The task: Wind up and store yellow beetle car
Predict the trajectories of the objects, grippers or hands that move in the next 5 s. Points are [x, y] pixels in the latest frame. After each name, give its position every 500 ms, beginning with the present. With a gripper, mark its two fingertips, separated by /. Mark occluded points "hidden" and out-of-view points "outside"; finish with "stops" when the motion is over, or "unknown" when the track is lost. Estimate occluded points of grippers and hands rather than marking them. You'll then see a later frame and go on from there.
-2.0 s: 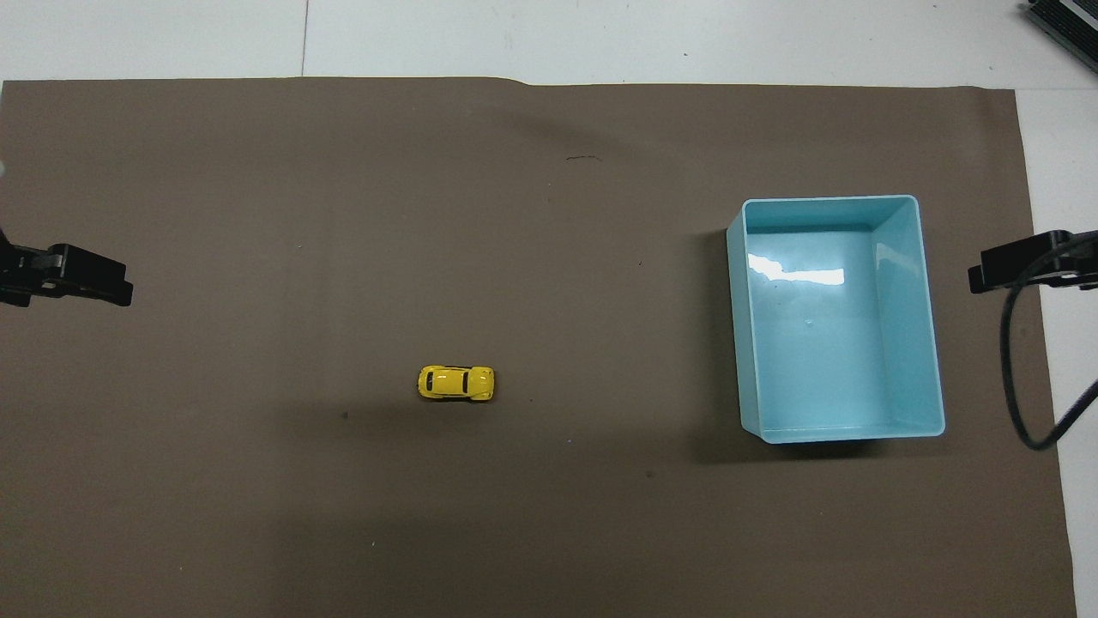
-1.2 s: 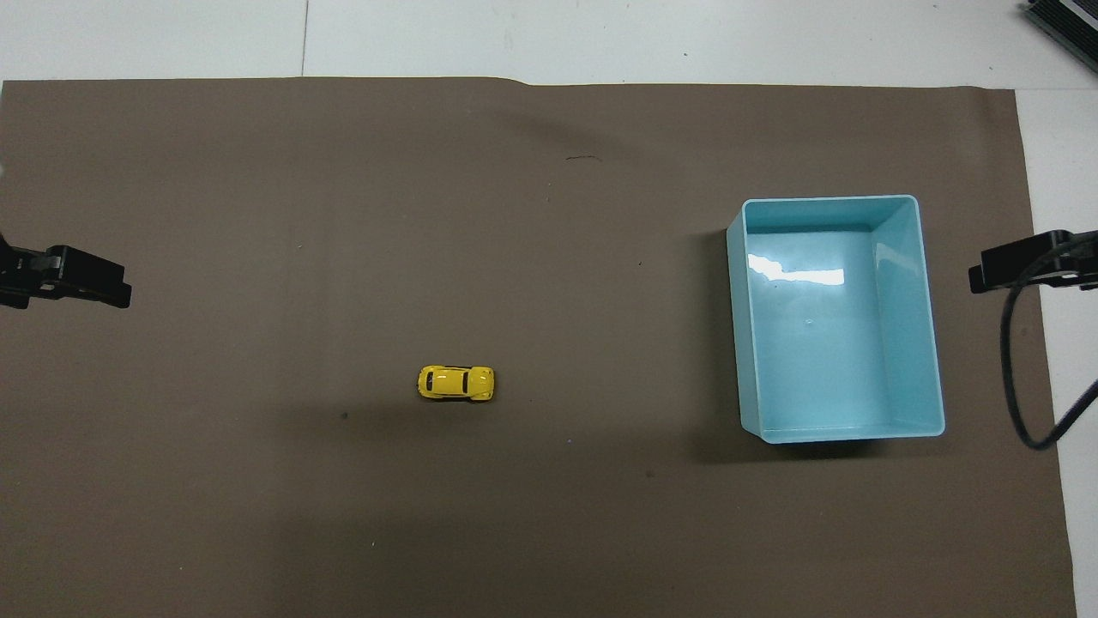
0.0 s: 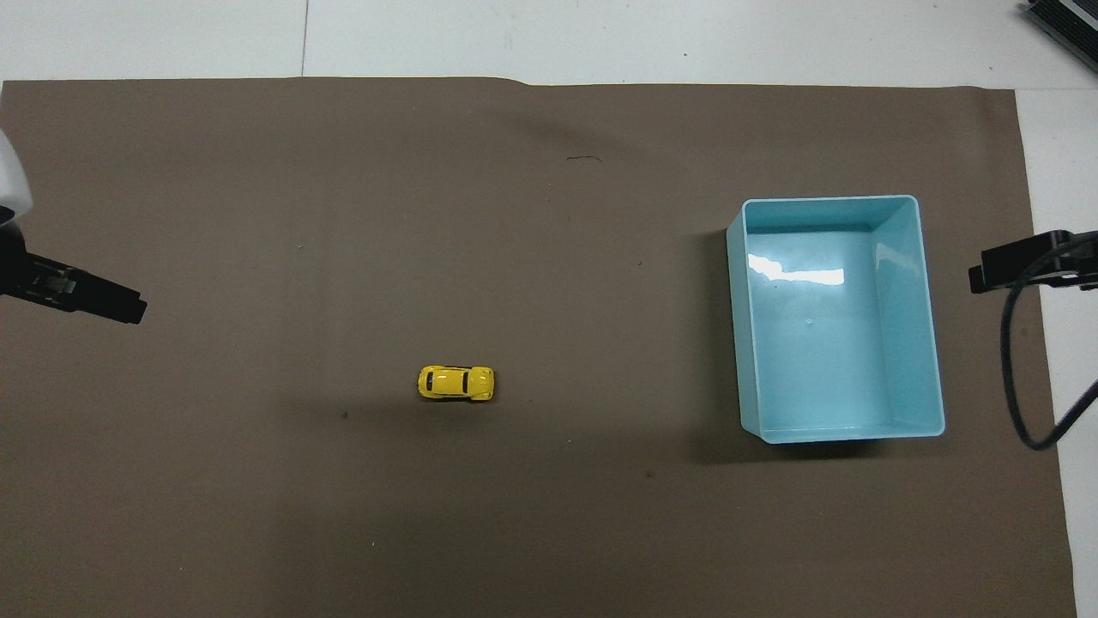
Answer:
yellow beetle toy car: [456, 383] [456, 383] [456, 383] [456, 383] [456, 383] [456, 383] [456, 383] [456, 383] [455, 382] [439, 377] [399, 367]
robot's left gripper: [132, 310]/[43, 287] [149, 328]/[85, 270] [191, 335]/[155, 261] [257, 332]/[238, 258] [337, 344]/[327, 275] [426, 375]/[425, 309] [440, 394]/[441, 332] [458, 414]/[457, 359] [456, 395]/[455, 367] [438, 390]/[438, 362] [394, 379]/[396, 351]

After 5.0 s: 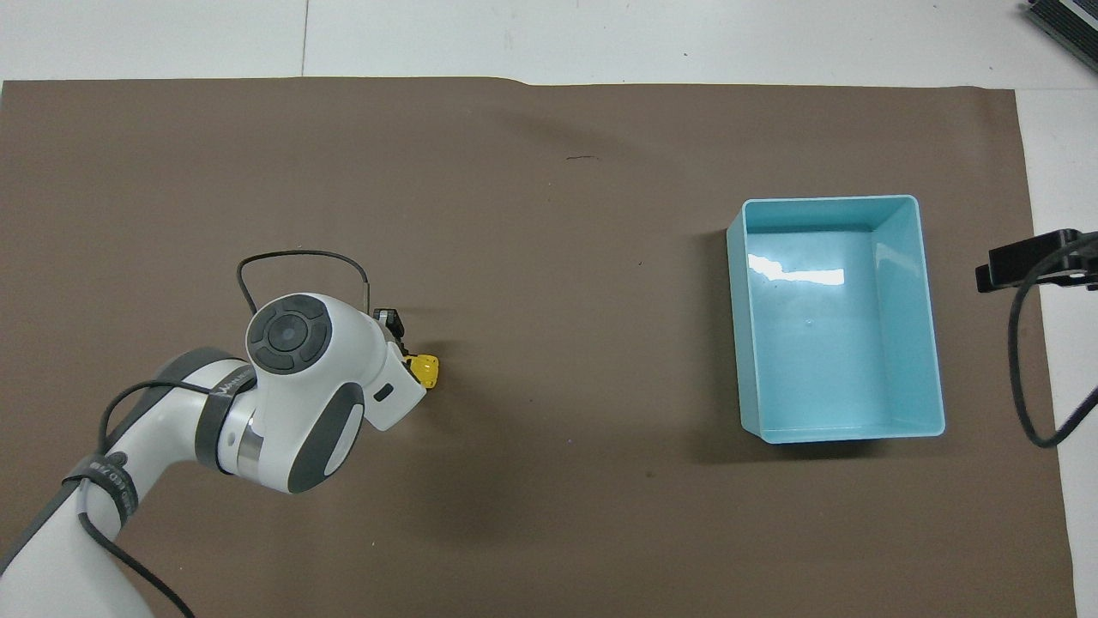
yellow beetle toy car: [401, 367] [365, 360] [347, 355] [433, 374] [677, 409] [703, 415] stops
robot's left gripper: [398, 380]/[400, 352] [360, 371]/[363, 343] [334, 368]/[336, 338] [289, 358]/[283, 290] [239, 315]/[179, 275] [164, 284]/[81, 279] [96, 292]/outside [103, 295]/[6, 289] stops
robot's right gripper: [1091, 274]/[986, 276] [1091, 274]/[986, 276] [1093, 274]/[987, 276] [1093, 275]/[988, 277] [1088, 276]/[984, 282] [1061, 292]/[967, 323] [938, 287]/[889, 366] [820, 284]/[808, 372] [746, 310]/[746, 387] [735, 329]/[744, 400] [704, 351]/[713, 416]

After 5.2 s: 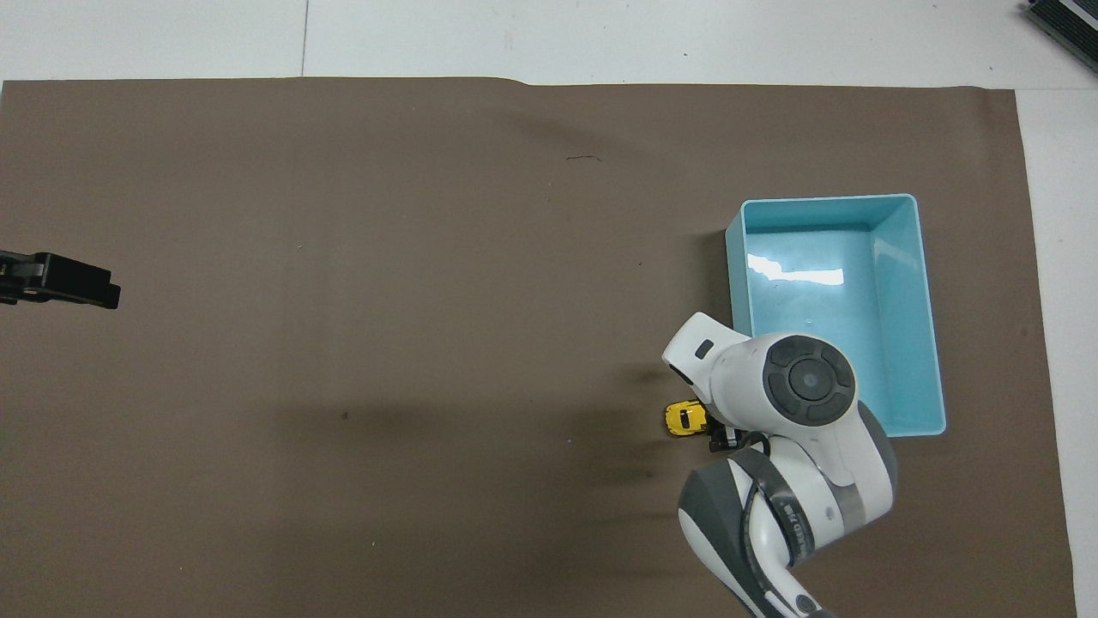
yellow beetle toy car: [703, 415] [703, 415] [695, 413] [681, 384] [708, 332] [780, 310] [850, 320] [837, 330] [818, 333] [829, 333] [832, 333]
robot's right gripper: [702, 355]/[711, 420] [696, 377]/[706, 438] [689, 401]/[694, 432] [669, 369]/[674, 401] [687, 310]/[689, 346] [776, 284]/[774, 319] [846, 301]/[848, 335] [830, 312]/[832, 345] [808, 318]/[811, 349] [824, 279]/[830, 341] [880, 228]/[862, 297]

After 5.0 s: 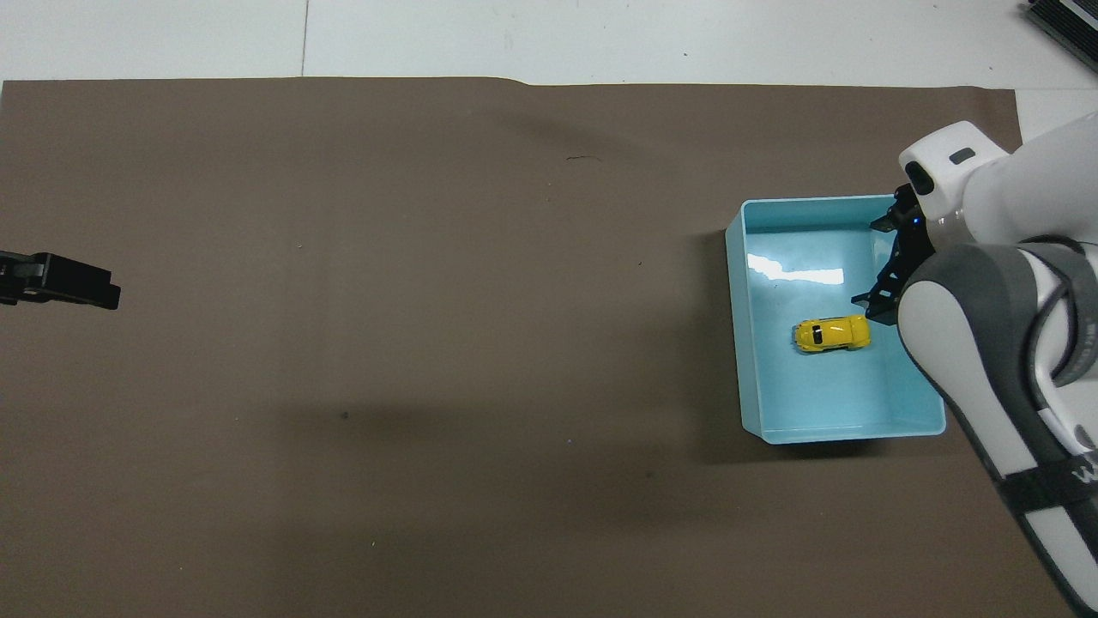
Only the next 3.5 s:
robot's right gripper: [877, 231]/[862, 300] [936, 221]/[888, 285] [956, 244]/[873, 280] [962, 255]/[868, 250] [938, 254]/[842, 254] [957, 257]/[858, 259] [1040, 268]/[932, 263] [1047, 263]/[938, 258]

